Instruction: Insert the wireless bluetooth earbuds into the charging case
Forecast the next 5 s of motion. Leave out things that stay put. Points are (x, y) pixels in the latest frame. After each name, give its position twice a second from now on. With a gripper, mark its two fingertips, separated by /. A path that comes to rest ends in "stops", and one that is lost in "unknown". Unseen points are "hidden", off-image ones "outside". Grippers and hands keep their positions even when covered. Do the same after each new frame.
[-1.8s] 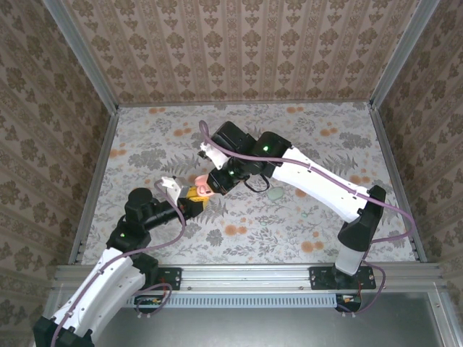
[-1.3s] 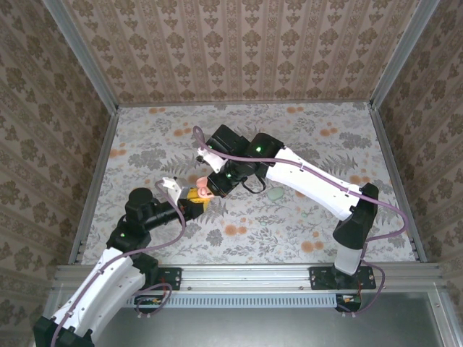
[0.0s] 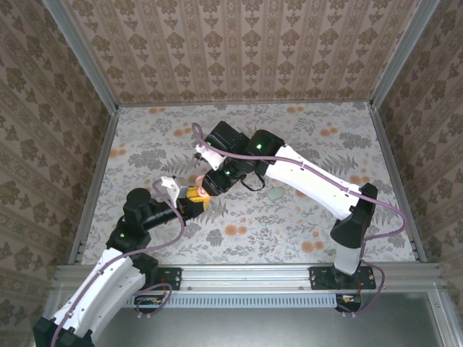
pink charging case: (205, 186) (207, 185) (208, 183) (210, 181) (209, 176) (206, 170) (206, 167) stops
robot's left gripper: (205, 193)/(208, 198) (205, 192)/(208, 197) (206, 190)/(209, 195) (207, 185)/(210, 190) (207, 179)/(210, 184) (207, 173)/(210, 177) (204, 170)/(209, 176) (182, 169)/(203, 184) (172, 181)/(196, 192) (170, 184)/(193, 194) (170, 184)/(193, 194)
robot's right gripper: (208, 189)/(215, 183) (210, 170)/(217, 166) (205, 162)/(209, 161) (216, 177)/(221, 176) (215, 169)/(225, 172) (205, 168)/(213, 173) (204, 166)/(207, 169) (216, 158)/(220, 162) (207, 163)/(211, 167) (204, 165)/(212, 169) (218, 166)/(229, 170)

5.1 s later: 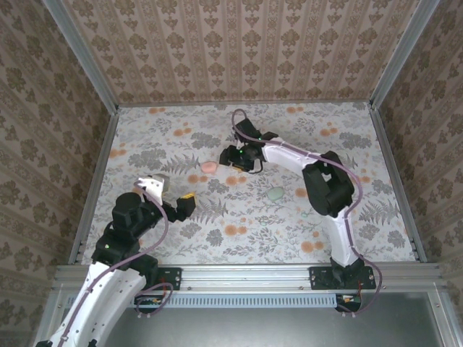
mint green charging case: (275, 194) (275, 194) (275, 194) (275, 194) (268, 191) (263, 189) (261, 187) (257, 184) (250, 177) (246, 170) (241, 168)
robot's left gripper: (170, 184)/(193, 194) (185, 181)/(205, 189) (246, 189)/(258, 208) (267, 193)/(277, 210) (271, 196)/(275, 202) (260, 186)/(263, 191) (258, 187)/(261, 193) (253, 185)/(256, 191) (235, 174)/(242, 187) (234, 166)/(241, 180) (237, 164)/(242, 175)
robot's right gripper: (223, 163)/(234, 167) (267, 178)/(283, 181) (304, 188)/(318, 196) (309, 191)/(322, 200) (305, 188)/(316, 199) (280, 188)/(291, 197) (266, 184)/(277, 192) (259, 181)/(263, 184) (254, 173)/(257, 177) (248, 167)/(250, 172) (247, 165)/(248, 169)

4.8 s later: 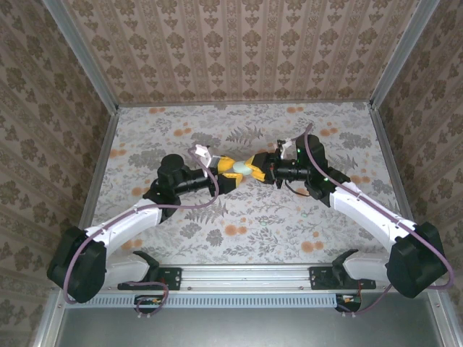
mint green charging case: (242, 168) (239, 167) (236, 167) (232, 167) (231, 169) (230, 170) (232, 170) (234, 170) (225, 169) (218, 170) (216, 174)
robot's left gripper: (236, 164)/(242, 176) (239, 166)/(243, 176) (240, 168)/(242, 172) (229, 169)/(231, 174) (228, 172)/(230, 177) (227, 172)/(230, 177) (227, 171)/(230, 176) (231, 176)/(233, 181) (223, 173)/(226, 178) (216, 177)/(218, 181) (214, 181)/(217, 185)
robot's right gripper: (247, 165)/(248, 170) (246, 165)/(248, 170) (245, 161)/(249, 171) (252, 164)/(258, 164) (238, 174)/(242, 172) (237, 173)/(242, 172) (236, 169)/(242, 169) (243, 155)/(251, 156) (263, 175)/(271, 177) (272, 224)/(279, 225) (258, 234)/(260, 234)

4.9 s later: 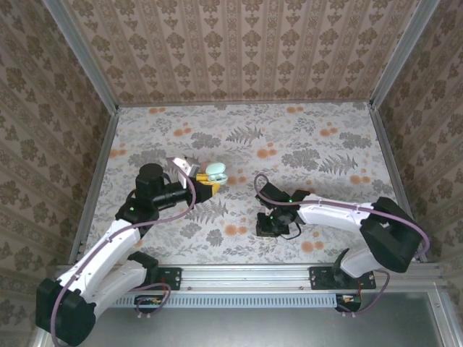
mint green charging case: (216, 173) (216, 174) (215, 174) (214, 175) (214, 175) (213, 176) (219, 173) (227, 173) (230, 175) stops
mint green earbud: hidden hidden (263, 223) (263, 223) (263, 223) (263, 220) hidden hidden hidden (228, 181) hidden
robot's left gripper: (214, 180)/(217, 184) (213, 182)/(216, 186) (213, 182)/(216, 185) (212, 181)/(216, 185) (212, 183)/(215, 186) (211, 182)/(215, 186) (216, 179)/(219, 183) (224, 180)/(226, 185) (228, 182)/(231, 187) stops
robot's right gripper: (260, 234)/(262, 234) (262, 226)/(263, 226) (268, 217)/(269, 217) (265, 213)/(271, 215) (262, 216)/(269, 218) (263, 216)/(267, 217) (265, 184)/(268, 185) (240, 175)/(243, 175) (235, 179)/(237, 179) (232, 182)/(235, 182) (229, 182)/(233, 182)

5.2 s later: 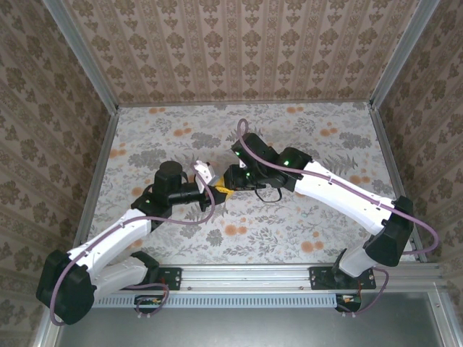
mint green charging case: (231, 178) (231, 176) (230, 176) (228, 175) stops
mint green earbud: (305, 215) (305, 215) (305, 215) (305, 215) (305, 215) (305, 215) (305, 215) hidden hidden (307, 202) (307, 198)
robot's left gripper: (229, 184)/(231, 190) (229, 184)/(232, 190) (230, 183)/(232, 189) (227, 180)/(230, 185) (223, 176)/(226, 182) (222, 174)/(225, 180) (222, 176)/(226, 182) (224, 178)/(227, 184) (225, 178)/(228, 184) (221, 176)/(225, 182) (220, 177)/(224, 183)
robot's right gripper: (228, 182)/(234, 182) (226, 180)/(234, 180) (230, 179)/(233, 179) (233, 177)/(236, 177) (285, 175)/(293, 179) (309, 198)/(318, 204) (316, 202)/(322, 206) (306, 209)/(310, 212) (301, 223)/(303, 225) (305, 217)/(307, 218) (311, 192)/(312, 193)

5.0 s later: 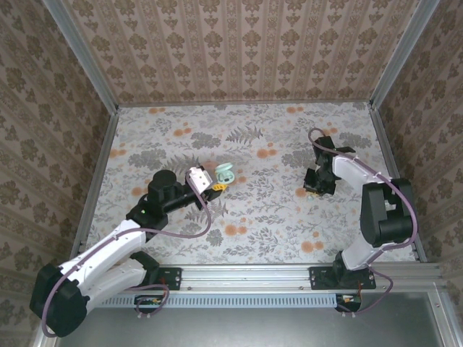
robot's right gripper: (311, 192)/(312, 193) (314, 190)/(316, 191) (306, 191)/(307, 192) (298, 196)/(298, 196) (306, 198)/(310, 202) (304, 194)/(309, 198) (304, 194)/(308, 199) (297, 196)/(302, 199) (296, 191)/(302, 191) (297, 195)/(302, 194) (296, 197)/(301, 196)

